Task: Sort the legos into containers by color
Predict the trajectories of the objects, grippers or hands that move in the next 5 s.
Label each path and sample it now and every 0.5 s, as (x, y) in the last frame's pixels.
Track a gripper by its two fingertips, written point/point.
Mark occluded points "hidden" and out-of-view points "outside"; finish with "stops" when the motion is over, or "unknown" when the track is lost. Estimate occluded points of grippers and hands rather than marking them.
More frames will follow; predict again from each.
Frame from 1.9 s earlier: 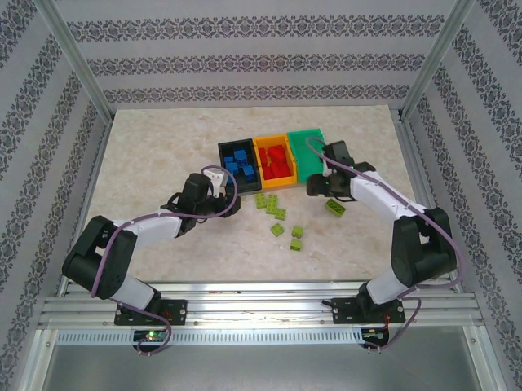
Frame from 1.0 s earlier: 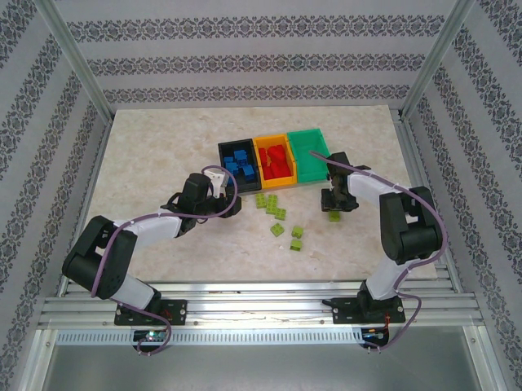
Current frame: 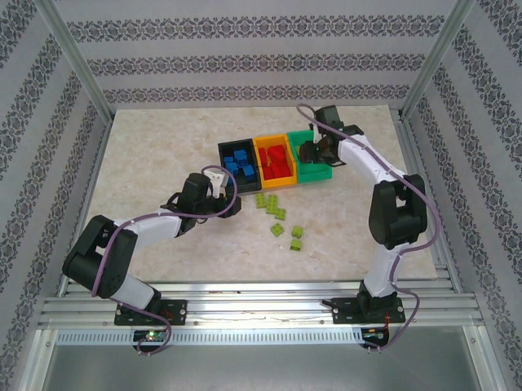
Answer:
small lime green brick: (298, 232) (298, 232) hidden hidden hidden hidden (311, 165) (311, 165) (311, 165) hidden hidden
robot's right gripper: (305, 157)/(319, 157) (295, 220)/(311, 218) (286, 236)/(302, 233) (293, 227)/(301, 226) (303, 181)/(311, 182) (301, 158)/(316, 159) (295, 211)/(312, 209) (288, 250)/(305, 247) (286, 247)/(294, 245) (302, 189)/(309, 190) (303, 143)/(316, 145)

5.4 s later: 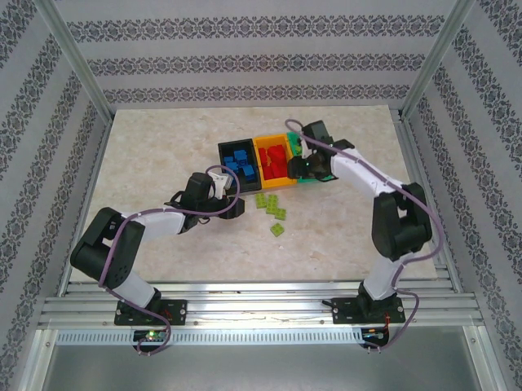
long lime green brick: (272, 204) (272, 204) (272, 204) (272, 204) hidden hidden hidden hidden (309, 147) stops
robot's right gripper: (292, 173)/(307, 173) (276, 201)/(291, 198) (265, 204)/(281, 201) (264, 204)/(277, 202) (269, 210)/(280, 207) (282, 195)/(290, 194) (305, 152)/(316, 154) (297, 177)/(311, 178) (281, 214)/(297, 210) (278, 219)/(292, 215) (284, 214)/(290, 213)

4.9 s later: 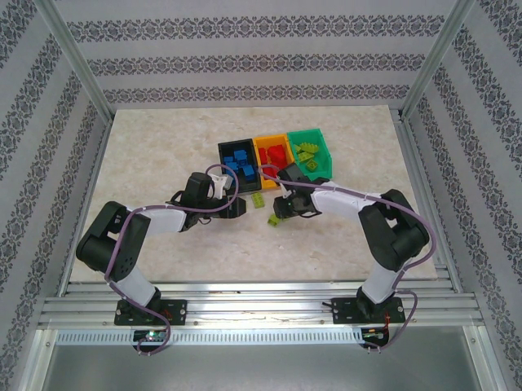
small lime green brick: (274, 220) (263, 240) (264, 241) (264, 241) hidden hidden hidden hidden hidden hidden (304, 167)
robot's left gripper: (236, 206)/(246, 206) (236, 206)/(246, 206) (236, 206)/(246, 206) (236, 205)/(246, 206) (235, 205)/(245, 205) (235, 204)/(246, 204) (235, 204)/(246, 204) (235, 203)/(245, 204) (235, 203)/(245, 204) (235, 203)/(245, 204) (228, 199)/(239, 199)
robot's right gripper: (280, 211)/(288, 209) (291, 214)/(296, 213) (308, 171)/(313, 172) (304, 146)/(316, 148) (286, 192)/(301, 191) (263, 242)/(277, 234) (262, 246)/(269, 241) (293, 191)/(300, 190) (295, 162)/(311, 163) (267, 201)/(282, 196) (254, 207)/(269, 202)

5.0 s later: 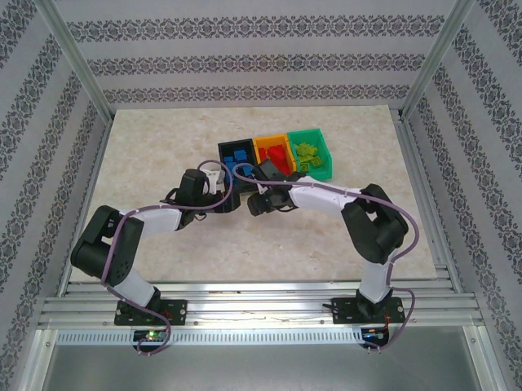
robot's left gripper: (228, 199)/(239, 199) (228, 199)/(239, 199) (227, 199)/(239, 199) (227, 201)/(239, 201) (227, 202)/(238, 202) (227, 202)/(238, 202) (226, 201)/(238, 200) (209, 194)/(224, 194) (170, 187)/(195, 185) (147, 189)/(178, 182) (145, 187)/(173, 183)
robot's right gripper: (255, 207)/(269, 202) (253, 203)/(265, 198) (260, 206)/(267, 204) (291, 214)/(298, 213) (311, 203)/(317, 203) (309, 161)/(316, 162) (305, 171)/(320, 173) (331, 182)/(352, 184) (348, 183)/(377, 190) (353, 179)/(382, 186) (348, 176)/(377, 181)

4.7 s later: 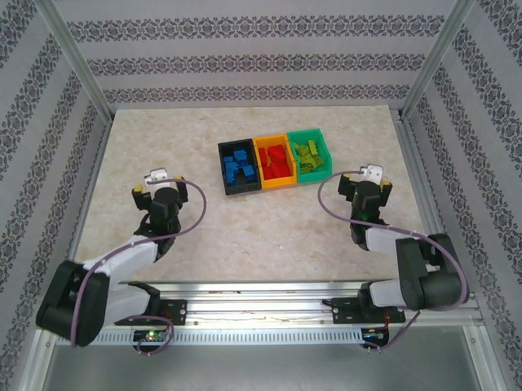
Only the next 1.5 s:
robot's left gripper: (142, 186)/(172, 179) (148, 186)/(177, 184) (147, 185)/(176, 183) (152, 181)/(180, 181)
robot's right gripper: (351, 175)/(380, 181) (345, 176)/(374, 180) (341, 177)/(370, 179) (341, 176)/(370, 179)

